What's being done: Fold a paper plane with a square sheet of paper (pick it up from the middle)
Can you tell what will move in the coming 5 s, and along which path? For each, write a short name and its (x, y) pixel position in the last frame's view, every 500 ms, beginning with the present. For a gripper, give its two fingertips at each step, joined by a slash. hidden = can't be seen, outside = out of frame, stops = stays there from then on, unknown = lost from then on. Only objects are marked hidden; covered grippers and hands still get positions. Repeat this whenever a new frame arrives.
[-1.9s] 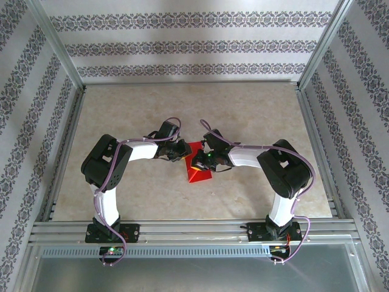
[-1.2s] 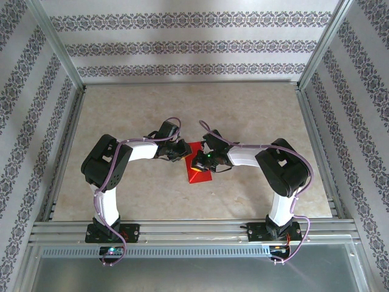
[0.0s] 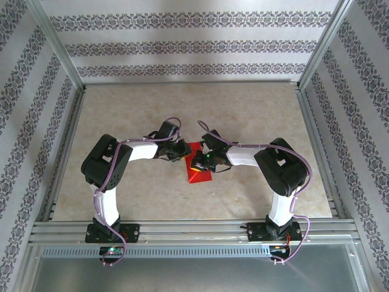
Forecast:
robot's left gripper: (189, 155)/(191, 153) (189, 155)/(191, 153) (185, 153)/(187, 152) (172, 146)/(175, 145) (174, 150)/(177, 148) (187, 163)/(188, 163) stops
robot's right gripper: (192, 168)/(192, 168) (192, 168)/(192, 168) (192, 168)/(193, 168) (186, 165)/(193, 169) (188, 166)/(193, 169) (192, 169)/(192, 169) (192, 169)/(192, 169) (195, 160)/(195, 160) (199, 164)/(199, 164) (213, 156)/(213, 156) (201, 161)/(201, 161)

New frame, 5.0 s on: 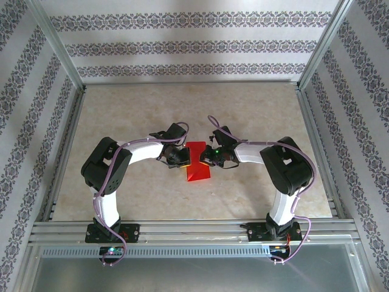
robot's left gripper: (188, 165)/(188, 165) (188, 165)/(188, 164) (188, 165)/(188, 165) (186, 161)/(189, 160) (194, 171)/(195, 170) (194, 176)/(195, 176) (193, 178)/(194, 177) (191, 178)/(192, 178) (185, 181)/(186, 181) (190, 174)/(191, 173) (189, 176)/(189, 176)
robot's right gripper: (201, 161)/(201, 161) (213, 158)/(213, 158) (199, 163)/(199, 163) stops

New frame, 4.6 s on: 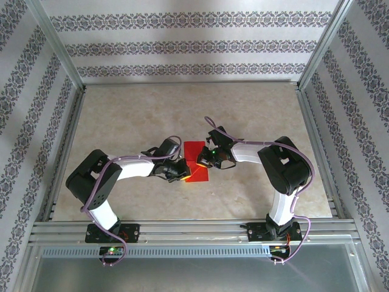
robot's left gripper: (189, 175)/(190, 175) (189, 176)/(189, 176) (189, 176)/(189, 176) (189, 176)/(189, 176) (190, 175)/(190, 175) (190, 174)/(191, 174) (194, 158)/(196, 157) (189, 163)/(190, 163) stops
robot's right gripper: (199, 164)/(199, 164) (198, 163)/(198, 163) (193, 170)/(193, 170) (193, 172)/(193, 172) (203, 163)/(203, 163) (217, 150)/(218, 150) (214, 151)/(222, 157) (203, 156)/(210, 163) (201, 163)/(206, 167) (200, 162)/(204, 166) (197, 162)/(199, 165)

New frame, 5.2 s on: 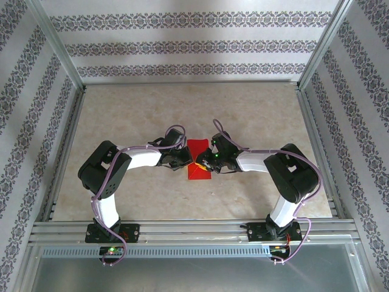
red folded paper: (199, 159) (198, 158) (200, 141) (193, 127) (190, 127) (176, 124) (165, 125) (166, 141) (172, 145) (177, 149) (183, 152)
robot's left gripper: (191, 162)/(191, 162) (186, 161)/(188, 159) (174, 145)/(184, 138) (186, 143)/(192, 134) (190, 138)/(191, 135) (188, 139)/(188, 139) (159, 131)/(159, 131) (164, 148)/(165, 148) (173, 150)/(184, 150) (131, 153)/(145, 143) (128, 156)/(144, 143)
robot's right gripper: (196, 163)/(199, 165) (198, 164)/(198, 164) (200, 138)/(200, 138) (195, 129)/(195, 129) (194, 129)/(194, 130) (211, 130)/(214, 135) (227, 127)/(237, 133) (232, 131)/(245, 137) (228, 137)/(242, 144) (176, 148)/(191, 151) (166, 157)/(180, 159)

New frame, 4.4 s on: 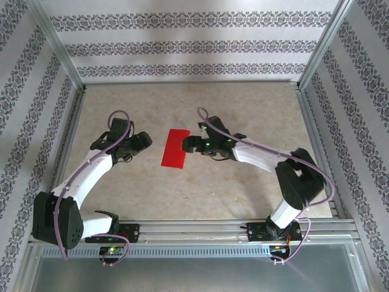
red folded paper: (176, 148) (182, 151) (188, 155) (192, 156) (192, 156) (192, 155) (192, 155) (192, 155) (192, 155) (193, 154) (195, 151)
robot's left gripper: (134, 150)/(149, 141) (128, 157)/(143, 144) (139, 159)/(153, 146) (159, 166)/(173, 155) (173, 173)/(184, 162) (180, 176)/(186, 170) (182, 174)/(187, 169) (185, 168)/(190, 164) (183, 167)/(185, 165) (185, 163)/(185, 163) (187, 159)/(187, 159)
robot's right gripper: (185, 146)/(199, 149) (165, 155)/(179, 157) (181, 165)/(193, 163) (188, 151)/(200, 153) (191, 158)/(200, 161) (193, 159)/(201, 162) (193, 159)/(201, 162) (193, 159)/(201, 162) (193, 158)/(201, 162) (194, 155)/(203, 159) (196, 154)/(206, 149)

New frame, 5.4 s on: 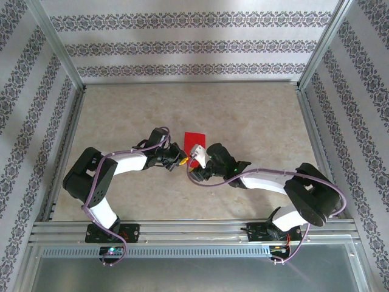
red folded paper: (195, 151) (193, 152) (191, 152) (189, 156) (188, 158) (187, 159) (187, 160) (189, 161) stops
robot's left gripper: (187, 159)/(187, 159) (187, 159)/(187, 159) (187, 158)/(187, 158) (173, 150)/(178, 144) (185, 150)/(188, 148) (181, 155)/(183, 154) (183, 155)/(183, 154) stops
robot's right gripper: (190, 170)/(198, 159) (187, 170)/(194, 159) (190, 164)/(191, 162) (189, 170)/(189, 168) (187, 174)/(187, 173) (188, 174)/(189, 173) (188, 172)/(189, 170) (189, 171)/(190, 170) (191, 169)/(192, 168) stops

